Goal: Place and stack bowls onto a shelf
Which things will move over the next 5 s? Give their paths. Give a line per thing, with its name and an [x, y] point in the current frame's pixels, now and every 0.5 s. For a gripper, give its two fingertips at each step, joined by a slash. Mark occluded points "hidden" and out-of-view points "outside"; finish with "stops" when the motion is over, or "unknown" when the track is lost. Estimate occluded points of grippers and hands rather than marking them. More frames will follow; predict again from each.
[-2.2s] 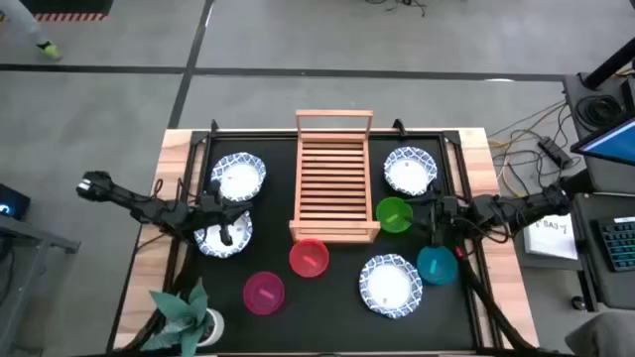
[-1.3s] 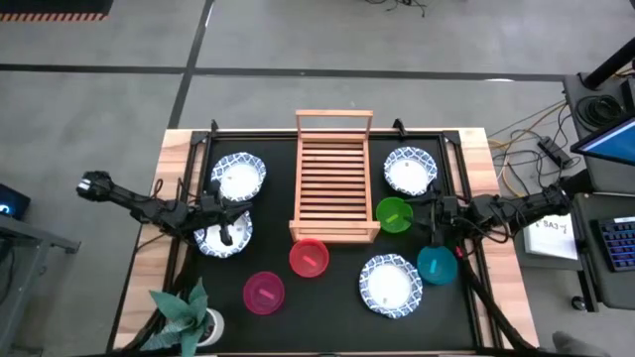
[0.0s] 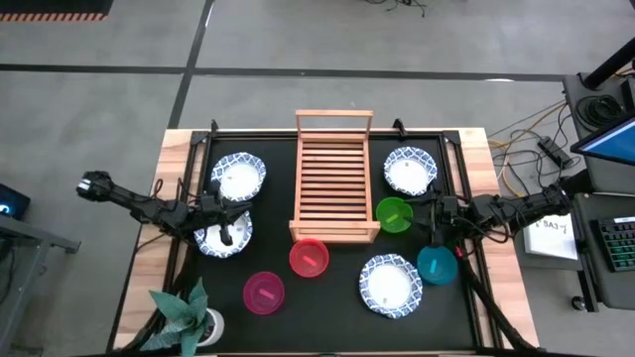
blue and white patterned bowl: [411, 171] [411, 171] [411, 171] [411, 171] [411, 171] [411, 171] [411, 171] [410, 170] [403, 168] [373, 159] [352, 153]
left gripper: [252, 206]/[252, 203] [253, 206]/[253, 203] [249, 201]/[248, 198] [239, 187]/[237, 184] [230, 175]/[227, 172] [224, 167]/[221, 165] stops
right gripper: [404, 200]/[405, 219] [404, 200]/[405, 218] [408, 191]/[407, 208] [407, 175]/[404, 195] [396, 168]/[395, 187] [383, 167]/[388, 180] [383, 178]/[396, 173] [386, 177]/[394, 174] [382, 175]/[386, 173] [354, 168]/[358, 166] [338, 164]/[341, 163]

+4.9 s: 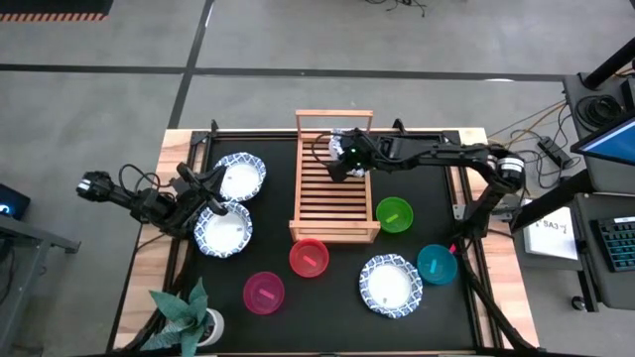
blue and white patterned bowl: [353, 153] [346, 154] [339, 156] stops
left gripper: [226, 168]/[223, 166] [231, 173]/[228, 170] [235, 178]/[232, 175] [240, 182]/[237, 179] [243, 184]/[241, 182] [253, 181]/[250, 178] [267, 189]/[258, 183] [264, 190]/[251, 179] [256, 196]/[249, 180] [250, 200]/[244, 189] [248, 199]/[244, 191]
right gripper: [338, 164]/[342, 162] [336, 166]/[336, 170] [334, 169]/[330, 178] [341, 175]/[337, 188] [364, 186]/[362, 199] [365, 185]/[364, 196] stops

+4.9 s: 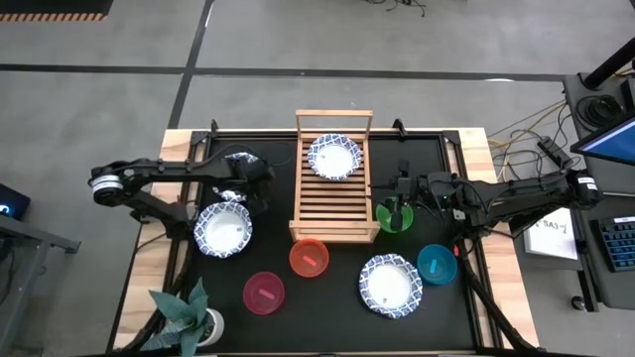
blue and white patterned bowl: [238, 177] [241, 175] [258, 163] [297, 144] [322, 142] [330, 152] stops
left gripper: [248, 200]/[243, 190] [248, 196]/[246, 191] [261, 185]/[259, 181] [295, 167]/[293, 163] [316, 164]/[315, 160] [323, 170]/[322, 166] [324, 174]/[323, 169] [318, 176]/[319, 168] [313, 178]/[317, 167] [313, 178]/[317, 167] [311, 185]/[314, 173]

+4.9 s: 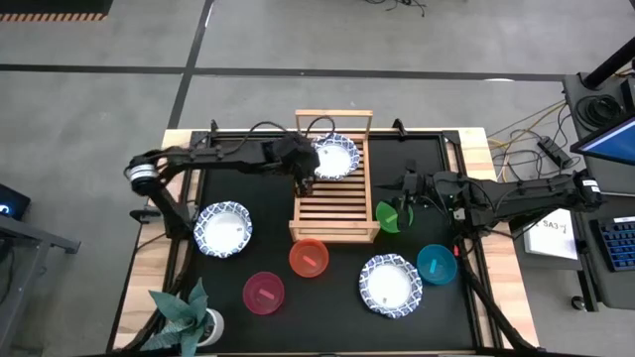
green plastic bowl: [395, 214] [395, 214] [395, 214] [395, 214] [395, 214] [391, 216] [378, 204] [362, 189] [353, 192] [347, 199] [349, 200]
left gripper: [313, 178]/[317, 167] [303, 213]/[301, 200] [302, 227]/[298, 216] [303, 232]/[299, 224] [303, 232]/[299, 225] [302, 233]/[299, 227] [293, 221]/[290, 216] [282, 206]/[279, 202] stops
right gripper: [375, 185]/[374, 198] [375, 191]/[377, 202] [378, 196]/[384, 207] [382, 198]/[389, 209] [387, 199]/[392, 206] [389, 201]/[391, 205] [381, 190]/[383, 194] [370, 176]/[372, 180] [363, 181]/[365, 185] [359, 188]/[359, 193] [363, 188]/[361, 194]

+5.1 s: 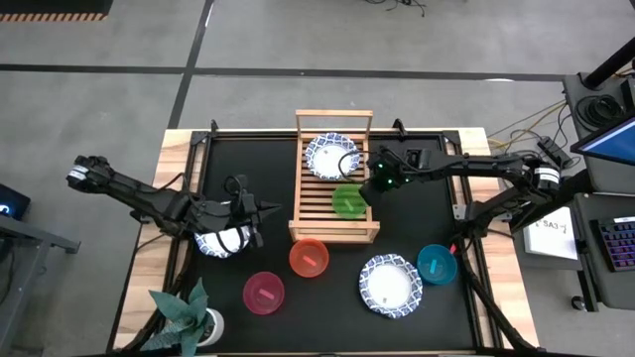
blue and white patterned bowl: [223, 229] [223, 229] [223, 229] [223, 229] [223, 229] [223, 229] [223, 229] [222, 228] [231, 215] [261, 168] [286, 152]
green plastic bowl: [349, 200] [343, 203] [336, 205] stops
left gripper: [283, 207]/[280, 203] [283, 208]/[280, 204] [283, 209]/[280, 205] [279, 211]/[275, 206] [263, 223]/[255, 215] [251, 238]/[237, 229] [248, 244]/[236, 235] [243, 243]/[240, 239] [248, 232]/[245, 229] [265, 195]/[262, 191] [281, 176]/[279, 172]
right gripper: [364, 187]/[361, 194] [362, 189]/[359, 197] [360, 190]/[356, 200] [368, 193]/[367, 204] [374, 199]/[376, 209] stops

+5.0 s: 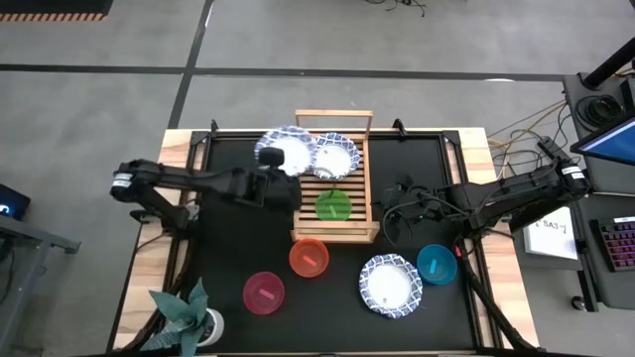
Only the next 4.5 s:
blue and white patterned bowl: [286, 152] [323, 151] [329, 151] [333, 154] stops
left gripper: [281, 176]/[279, 172] [312, 170]/[312, 165] [317, 170]/[317, 166] [321, 172]/[321, 168] [320, 172]/[320, 168] [317, 172]/[317, 167] [319, 170]/[319, 165] [317, 171]/[320, 163] [307, 169]/[312, 158] [301, 168]/[307, 155]

